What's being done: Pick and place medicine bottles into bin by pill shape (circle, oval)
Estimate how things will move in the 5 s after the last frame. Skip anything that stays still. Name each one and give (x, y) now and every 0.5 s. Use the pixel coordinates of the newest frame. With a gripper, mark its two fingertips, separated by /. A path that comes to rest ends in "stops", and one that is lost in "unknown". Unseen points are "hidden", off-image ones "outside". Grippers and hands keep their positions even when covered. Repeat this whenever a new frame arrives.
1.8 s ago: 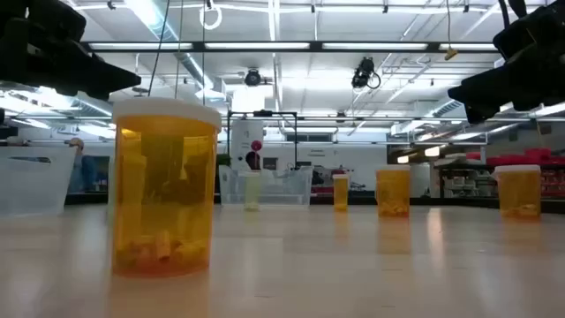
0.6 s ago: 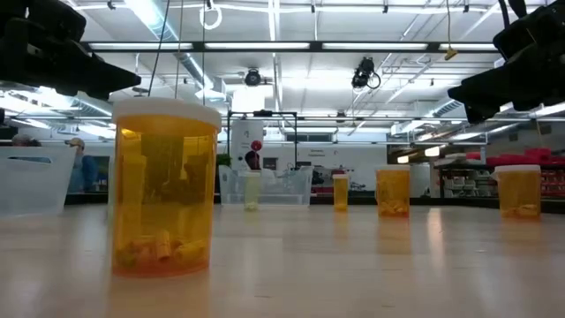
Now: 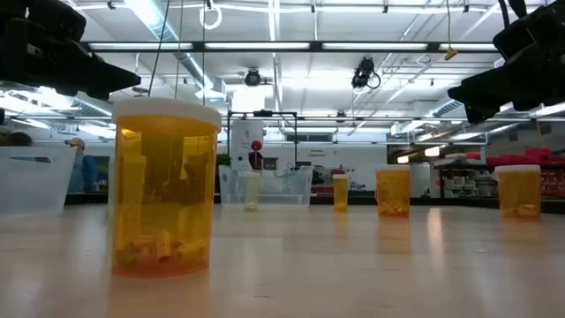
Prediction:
robot's right gripper: (459, 89)/(447, 98) (456, 88)/(444, 97) (445, 47)/(436, 59) (426, 86)/(423, 94) (404, 140)/(405, 147) (373, 153)/(376, 157) (349, 156)/(353, 160) (342, 172)/(343, 170) (339, 176)/(340, 175) (336, 193)/(337, 191) (337, 193)/(338, 192)

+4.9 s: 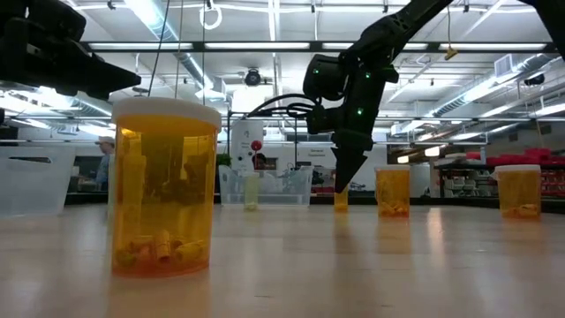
small amber medicine bottle: (341, 193) (331, 177) (316, 152) (298, 119) (285, 98) (278, 92) (276, 124) (278, 163) (287, 179) (297, 185) (298, 187)
robot's right gripper: (337, 193)/(338, 191) (335, 188)/(336, 186) (301, 141)/(303, 142) (284, 103)/(287, 104) (278, 96)/(281, 97) (273, 91)/(277, 92) (270, 115)/(273, 116) (272, 168)/(276, 168) (285, 182)/(289, 182) (292, 184)/(296, 184) (292, 185)/(296, 184)

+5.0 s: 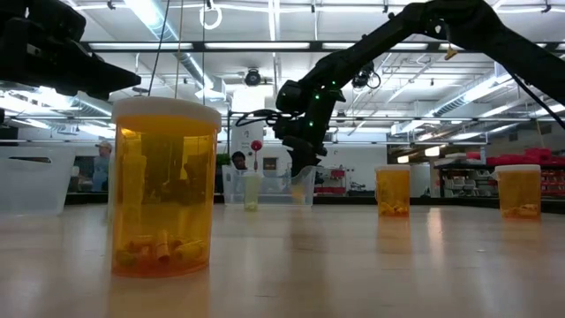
pale yellow medicine bottle: (252, 192) (252, 192) (252, 192) (252, 192) (252, 192) (252, 192) (252, 192) (252, 188) (255, 171) (262, 158) (268, 160)
robot's right gripper: (292, 185)/(296, 184) (285, 173)/(291, 174) (259, 156)/(263, 156) (236, 151)/(239, 154) (235, 170)/(237, 172) (242, 178)/(242, 178) (245, 180)/(245, 180) (246, 181)/(247, 180) (246, 156)/(248, 157) (256, 150)/(259, 150) (262, 150)/(264, 150)

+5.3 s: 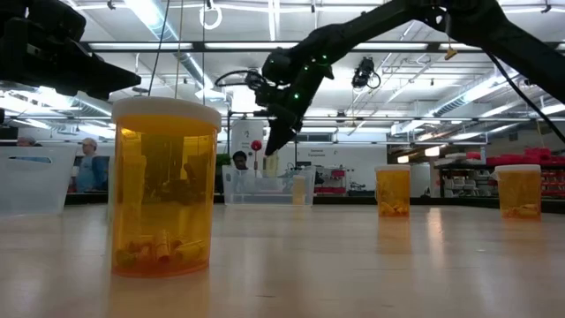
pale yellow medicine bottle: (271, 163) (276, 173) (281, 183) (283, 189) stops
robot's left gripper: (139, 81)/(134, 78) (139, 81)/(134, 78) (139, 81)/(135, 78) (139, 81)/(135, 78) (139, 81)/(135, 78) (139, 81)/(134, 78) (139, 81)/(134, 78) (139, 81)/(134, 78) (139, 81)/(135, 77) (139, 63)/(136, 56) (143, 63)/(138, 53)
robot's right gripper: (266, 156)/(269, 156) (273, 176)/(276, 176) (276, 179)/(279, 180) (274, 172)/(278, 173) (270, 154)/(273, 155) (252, 143)/(254, 146) (219, 123)/(220, 129) (206, 98)/(202, 108) (190, 68)/(192, 86) (219, 83)/(220, 94) (225, 48)/(226, 60)

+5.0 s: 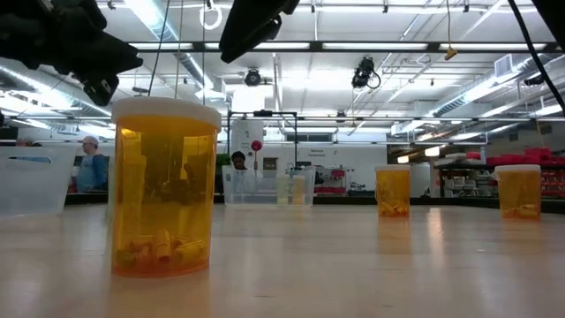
large amber medicine bottle: (164, 186) (164, 186) (164, 186) (164, 186) (164, 186) (165, 186) (167, 186) (166, 186) (165, 186) (155, 166) (133, 115)
robot's left gripper: (143, 63)/(138, 53) (154, 70)/(143, 52) (166, 65)/(149, 43) (164, 74)/(137, 52) (175, 99)/(119, 67) (156, 135)/(50, 108) (204, 140)/(121, 117) (225, 131)/(149, 110) (231, 152)/(145, 148) (217, 154)/(157, 150) (196, 101)/(135, 77)
robot's right gripper: (225, 48)/(226, 60) (265, 34)/(262, 48) (322, 14)/(319, 27) outside/(346, 7) outside/(351, 4) outside/(351, 3) outside stops

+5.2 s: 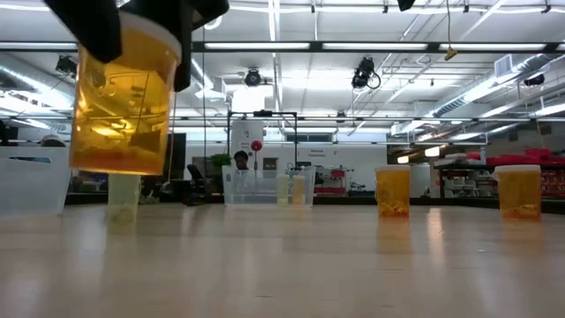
large amber medicine bottle: (124, 95) (56, 119) (40, 97) (34, 103) (19, 139) (5, 165) (0, 173) (2, 177) (6, 180) (10, 184) (11, 185)
robot's left gripper: (177, 90)/(118, 64) (109, 108)/(41, 100) (83, 79)/(21, 77) (65, 90)/(29, 89) (44, 124)/(20, 126) (19, 157)/(6, 159) (29, 160)/(35, 161) (23, 164)/(30, 164) (24, 165)/(26, 163) (30, 140)/(24, 137) (83, 102)/(68, 93)
robot's right gripper: outside outside outside outside outside outside outside outside outside outside (324, 7)/(327, 18)

